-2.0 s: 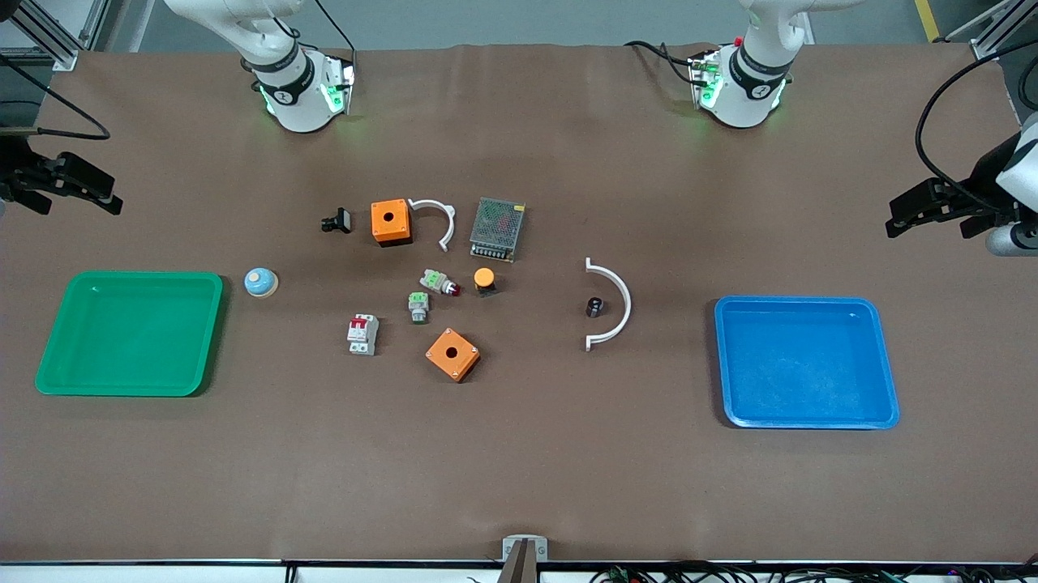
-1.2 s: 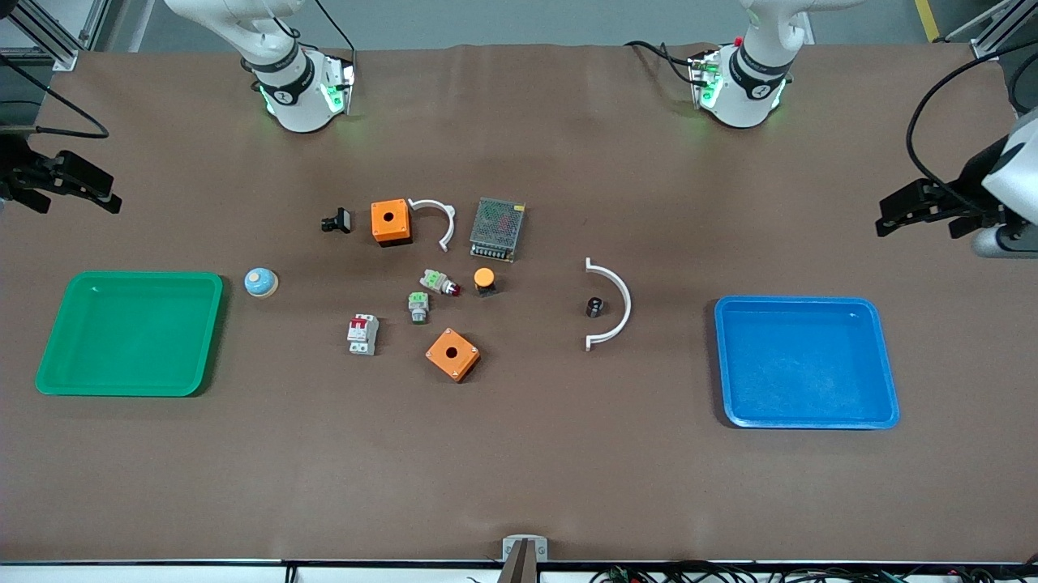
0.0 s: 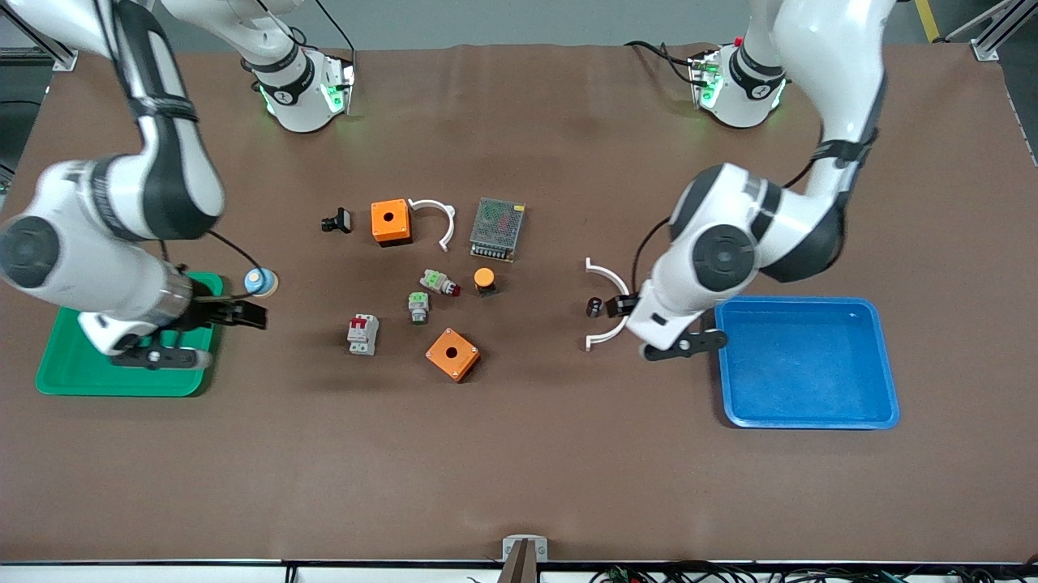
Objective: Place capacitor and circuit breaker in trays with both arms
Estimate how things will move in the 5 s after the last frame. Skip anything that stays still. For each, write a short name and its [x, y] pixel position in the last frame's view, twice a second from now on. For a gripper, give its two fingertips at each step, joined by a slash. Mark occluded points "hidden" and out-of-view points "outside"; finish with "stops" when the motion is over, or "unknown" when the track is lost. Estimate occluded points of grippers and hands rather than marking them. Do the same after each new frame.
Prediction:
white circuit breaker with red switches: [362, 334] [362, 334] [362, 334] [362, 334] [322, 336] [252, 341] [182, 345] [158, 341] [138, 337] stops
small black capacitor: [595, 306] hidden hidden hidden hidden hidden [660, 304] [737, 330] [803, 353] [801, 361] [800, 368]
robot's left gripper: [620, 312]/[669, 302] [576, 319]/[620, 308] [574, 311]/[614, 301] [579, 310]/[607, 303] [584, 305]/[599, 301] [590, 311]/[605, 306] [669, 309]/[686, 305] [762, 324]/[780, 321] [801, 356]/[817, 353] [791, 367]/[807, 364] [795, 366]/[810, 363]
robot's right gripper: [214, 323]/[263, 324] [296, 336]/[340, 340] [329, 342]/[372, 344] [336, 341]/[377, 343] [346, 337]/[372, 339] [329, 345]/[347, 347] [177, 349]/[196, 351] [122, 339]/[140, 341] [133, 340]/[150, 340] [128, 337]/[146, 338] [109, 338]/[147, 339]

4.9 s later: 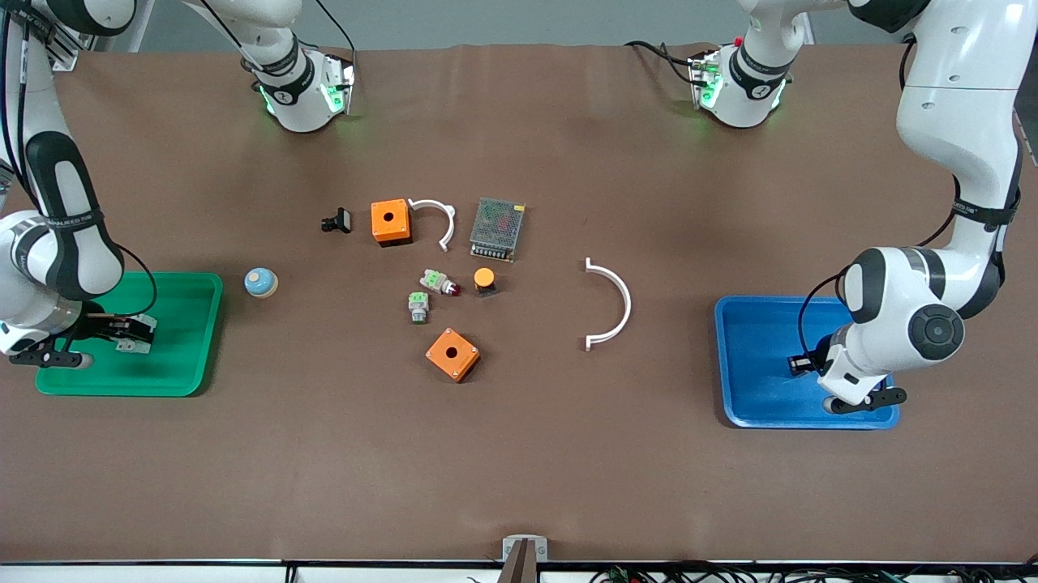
robot's left gripper: [795, 366]/[810, 363] [792, 367]/[812, 363] [804, 357]/[850, 348] [862, 286]/[917, 280] [897, 221]/[959, 215] [915, 215]/[982, 209] stops
robot's right gripper: [113, 337]/[147, 338] [80, 339]/[125, 338] [117, 325]/[167, 327] [103, 285]/[157, 284] [68, 267]/[130, 266] [67, 271]/[129, 270] [71, 256]/[132, 254] [46, 212]/[110, 210] stops

